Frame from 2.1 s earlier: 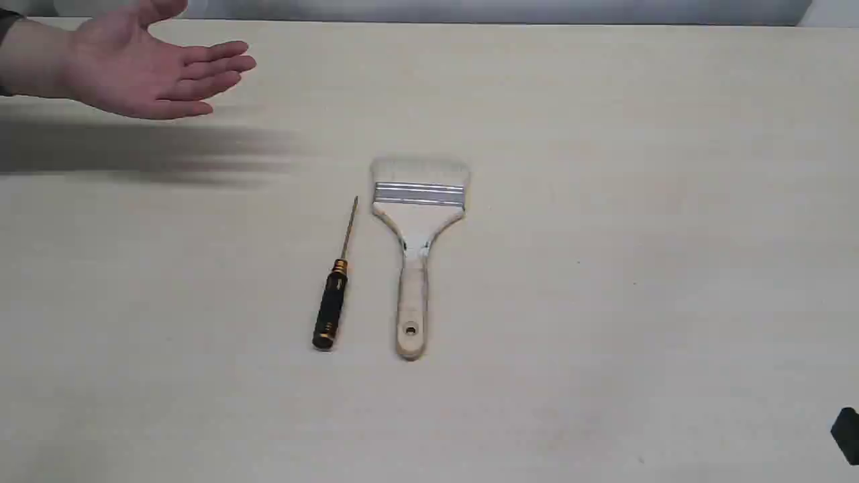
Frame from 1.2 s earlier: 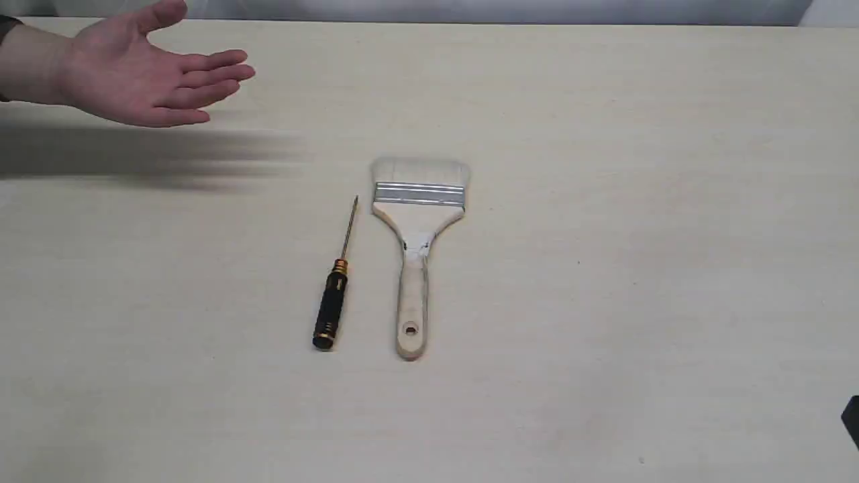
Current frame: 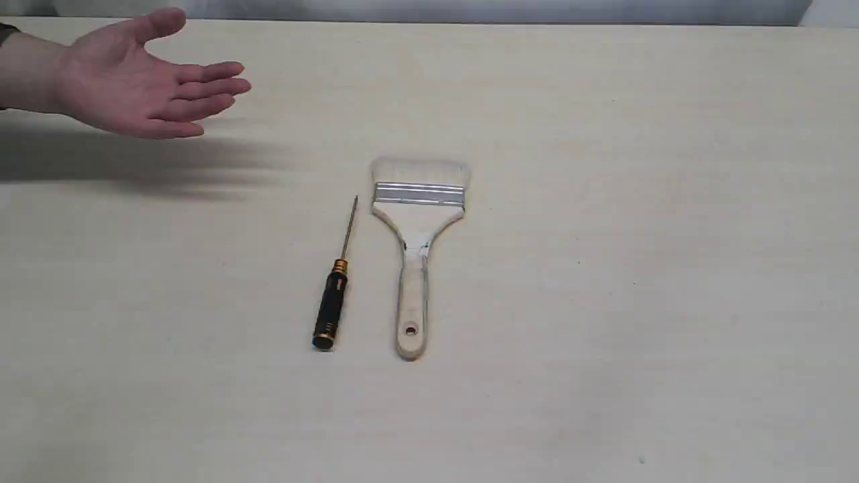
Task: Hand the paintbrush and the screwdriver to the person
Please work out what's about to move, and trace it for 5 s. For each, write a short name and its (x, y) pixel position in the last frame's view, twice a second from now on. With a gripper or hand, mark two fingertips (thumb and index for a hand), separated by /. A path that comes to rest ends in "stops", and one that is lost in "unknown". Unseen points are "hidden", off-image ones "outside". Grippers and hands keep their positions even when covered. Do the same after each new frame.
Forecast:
person's hand: (183, 16)/(243, 67) (183, 21)/(242, 71) (183, 26)/(242, 75) (184, 30)/(243, 78) (185, 28)/(246, 76) (184, 32)/(244, 80) (184, 30)/(244, 78) (183, 30)/(243, 78) (181, 36)/(240, 86) stops
robot's right gripper: outside outside outside outside outside outside (362, 8)/outside outside outside outside (402, 112)/(452, 110)

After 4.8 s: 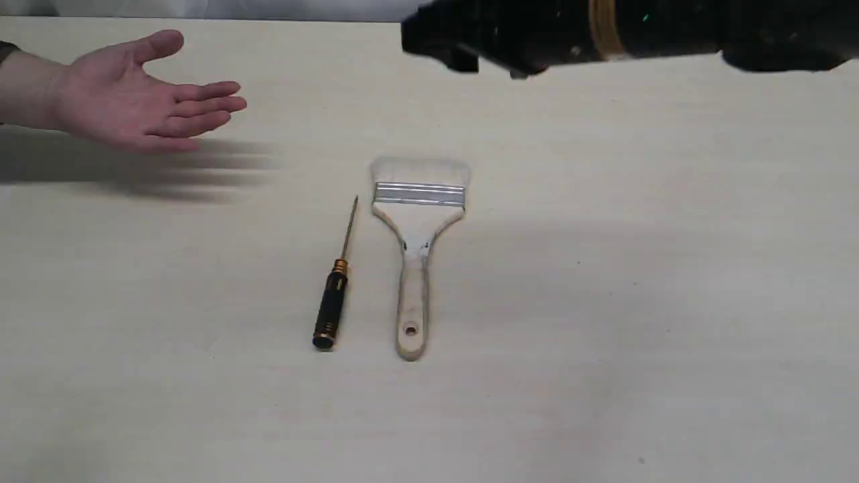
wide wooden paintbrush: (417, 252) (417, 252) (417, 252) (417, 252) (417, 252) (417, 252) (412, 249) (408, 247) (405, 244) (389, 116) (208, 76)
person's hand: (181, 38)/(239, 86) (180, 35)/(239, 83) (183, 40)/(241, 88) (183, 43)/(240, 91) (182, 43)/(241, 91) (181, 44)/(239, 92) (183, 42)/(241, 89) (191, 54)/(249, 103) (204, 82)/(261, 136) (222, 109)/(277, 165) (245, 79)/(307, 140)
robot's right gripper: (396, 46)/(449, 47) (422, 152)/(467, 148) (388, 98)/(440, 71) (402, 138)/(459, 124) (378, 197)/(440, 182) (382, 248)/(441, 234) (381, 250)/(439, 238) (379, 256)/(434, 248) (386, 251)/(423, 243) (358, 144)/(400, 137) (161, 82)/(210, 68)

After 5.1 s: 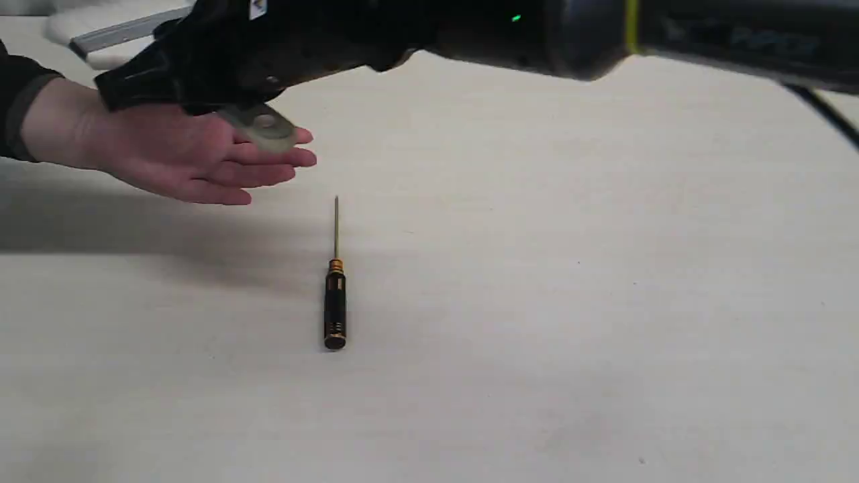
wide wooden paintbrush: (180, 72) (188, 140) hidden hidden hidden hidden hidden hidden hidden hidden hidden
black and gold screwdriver: (336, 279) (336, 279) (336, 279) (336, 279) (336, 279) (336, 279) (301, 235) (266, 192) (239, 157) hidden hidden
person's hand: (248, 74)/(311, 136) (226, 102)/(291, 150) outside outside outside (224, 24)/(279, 86) (221, 37)/(275, 97) (217, 50)/(272, 109) (215, 60)/(268, 118) outside outside
robot's right gripper: (148, 96)/(196, 80) (164, 186)/(220, 161) (189, 153)/(256, 125) (260, 185)/(326, 160) (278, 251)/(337, 226) (299, 309)/(352, 283) (324, 309)/(345, 298) (311, 297)/(332, 283) (197, 149)/(223, 136) (191, 179)/(238, 152) (200, 108)/(206, 105)

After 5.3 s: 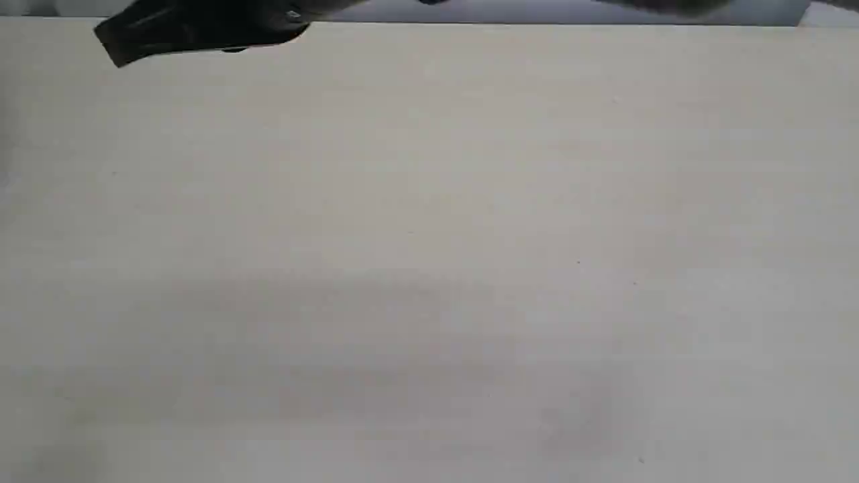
robot's right gripper: (188, 14)/(195, 11) (332, 166)/(338, 162) (413, 221)/(419, 218) (420, 181)/(426, 176) (711, 39)/(718, 37) outside outside outside outside outside outside

